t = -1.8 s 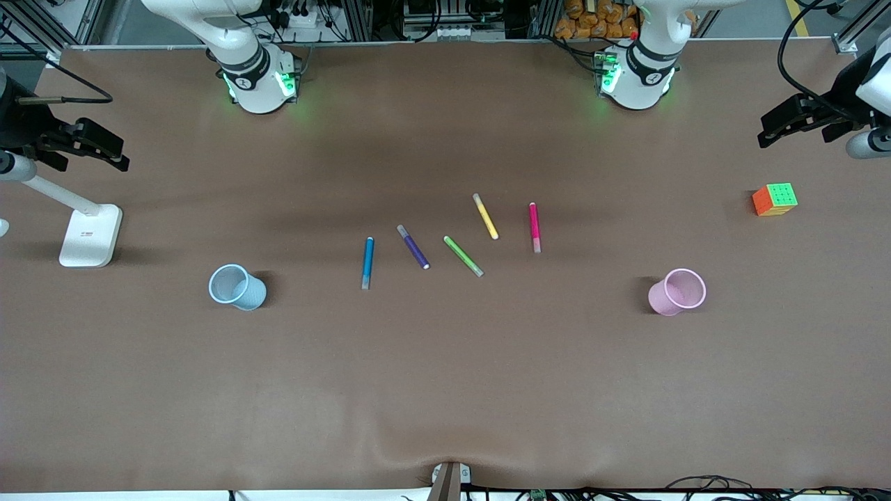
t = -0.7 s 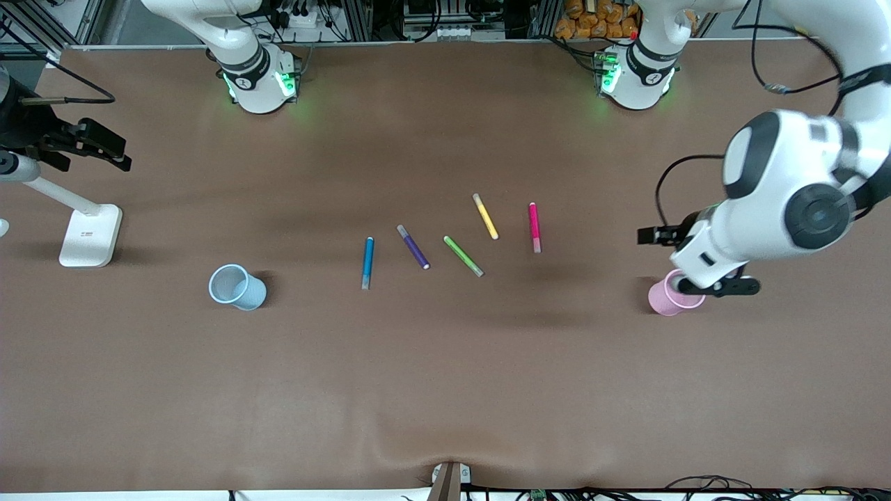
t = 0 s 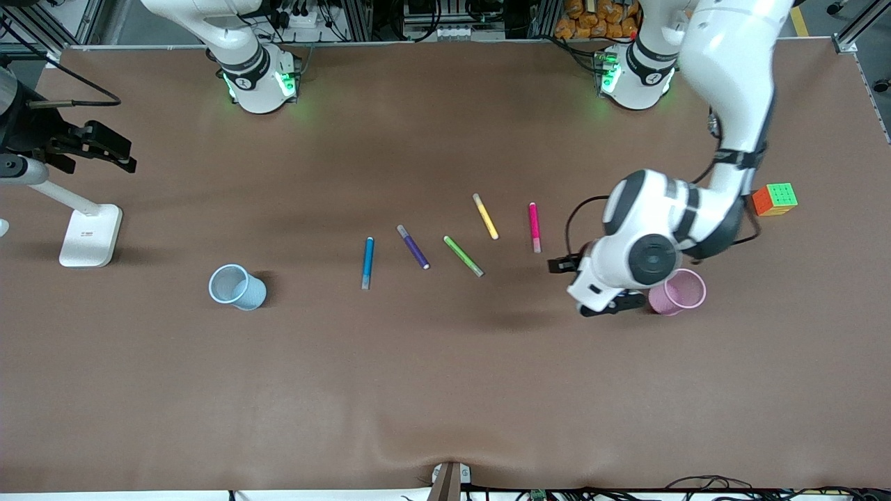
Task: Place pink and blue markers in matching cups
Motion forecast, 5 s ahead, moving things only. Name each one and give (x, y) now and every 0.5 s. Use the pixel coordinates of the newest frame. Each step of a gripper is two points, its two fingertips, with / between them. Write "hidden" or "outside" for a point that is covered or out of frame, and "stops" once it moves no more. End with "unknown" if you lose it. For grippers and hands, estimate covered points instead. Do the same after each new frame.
pink marker: (535, 227) (535, 227) (535, 227) (535, 227) (535, 227) (535, 227) (535, 228) (535, 231) (547, 240) (606, 253) (644, 262)
robot's left gripper: (559, 262)/(598, 254) (542, 255)/(578, 246) (538, 239)/(570, 232) (525, 233)/(553, 228) (522, 232)/(547, 227) (521, 232)/(544, 228) (523, 233)/(539, 230) (529, 238)/(537, 236) (544, 251)/(550, 249) (603, 260)/(610, 257) (666, 277)/(672, 272)
robot's right gripper: (76, 168)/(133, 168) (82, 171)/(138, 170) (86, 172)/(141, 170) (102, 182)/(157, 179) (141, 192)/(195, 188) (189, 206)/(241, 197) (241, 192)/(291, 176) (250, 188)/(300, 172) (264, 190)/(313, 173) (288, 205)/(335, 188) (298, 221)/(344, 205)

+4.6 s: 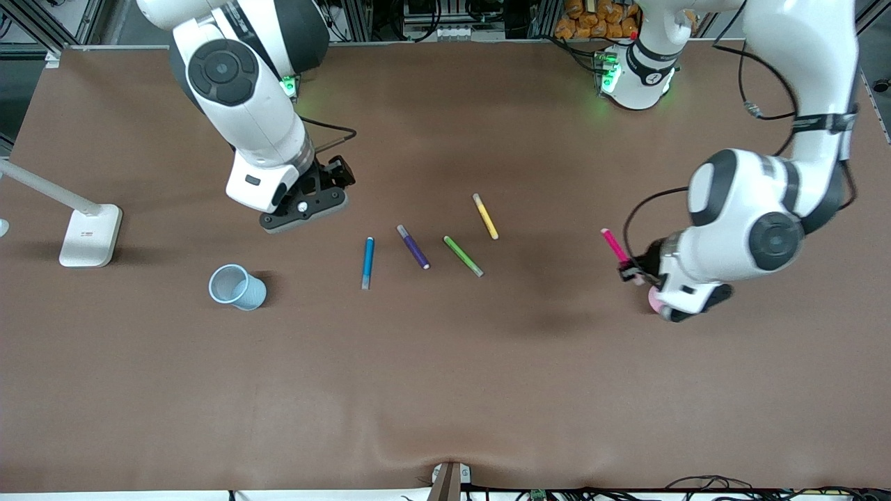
pink marker: (621, 256) (650, 264) (680, 272) (708, 281) hidden hidden hidden hidden hidden (686, 295) (686, 295)
robot's left gripper: (621, 264)/(628, 261) (676, 279)/(682, 274) (712, 283)/(718, 277) (726, 289)/(731, 283) (721, 302)/(726, 296) (710, 306)/(715, 300) (701, 303)/(705, 297) (692, 313)/(709, 288) (673, 321)/(700, 286) (675, 306)/(707, 272) (714, 275)/(754, 246)
robot's right gripper: (293, 210)/(340, 193) (300, 224)/(346, 209) (334, 233)/(378, 222) (357, 245)/(398, 236) (372, 255)/(410, 249) (352, 268)/(389, 265) (348, 268)/(384, 265) (346, 268)/(381, 265) (348, 271)/(383, 269) (353, 272)/(379, 270) (364, 275)/(371, 274)

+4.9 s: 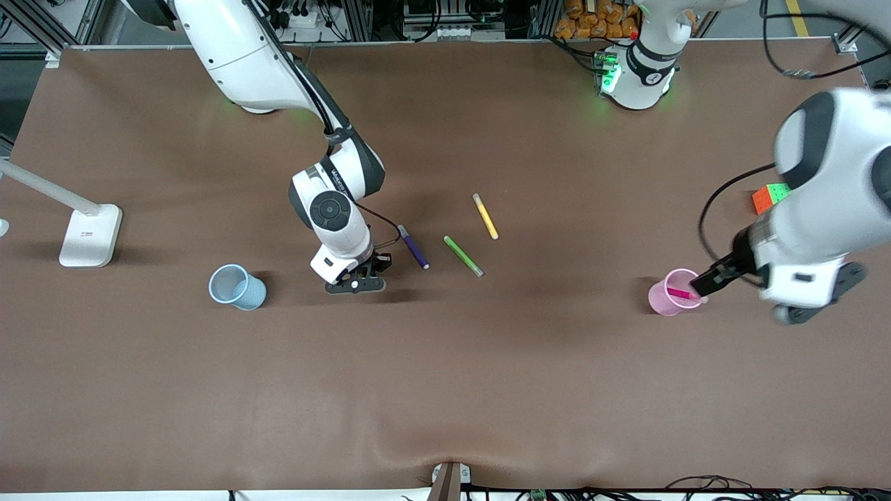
blue marker: (368, 263) (359, 276) (336, 284) (290, 288) (246, 292) (240, 286) (234, 283) (234, 276) (228, 274) (223, 276) (223, 281)
robot's left gripper: (703, 283)/(741, 253) (732, 237)/(779, 214) (760, 189)/(814, 172) (769, 168)/(827, 160) (769, 162)/(828, 157) stops
robot's right gripper: (365, 274)/(371, 274) (355, 287)/(361, 285) (349, 297)/(356, 294) (290, 314)/(296, 309) (247, 298)/(254, 292) (243, 295)/(248, 288) (241, 292)/(245, 285) (246, 283)/(249, 276) (247, 284)/(248, 276) (240, 281)/(241, 273) (242, 278)/(243, 271)

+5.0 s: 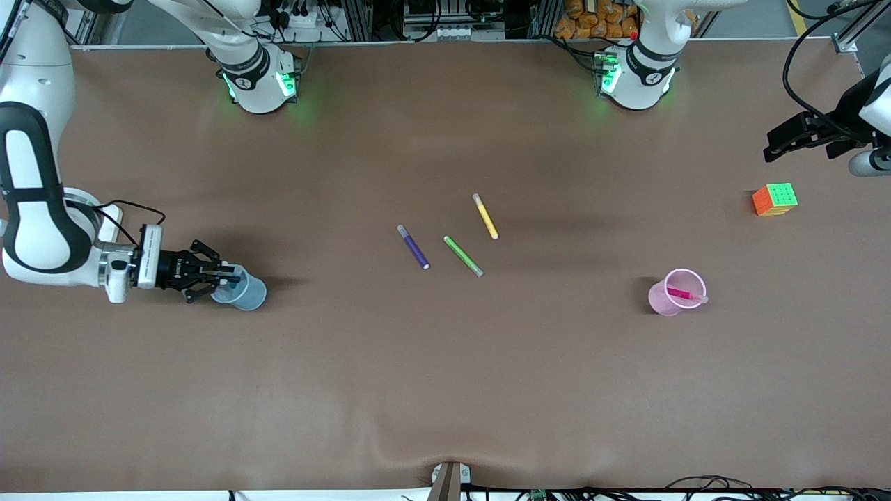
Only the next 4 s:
robot's left gripper: (771, 157)/(829, 152) (771, 157)/(829, 152) (771, 157)/(829, 152) (774, 157)/(832, 153) (782, 155)/(841, 153) (788, 155)/(846, 151) (784, 151)/(842, 149) (773, 146)/(831, 145) (765, 140)/(823, 137)
robot's right gripper: (240, 278)/(241, 271) (224, 291)/(227, 258) (203, 299)/(208, 256) (203, 292)/(213, 247) (210, 280)/(228, 236) (182, 264)/(217, 228) (116, 233)/(168, 213) (69, 199)/(122, 198) (51, 175)/(104, 177)

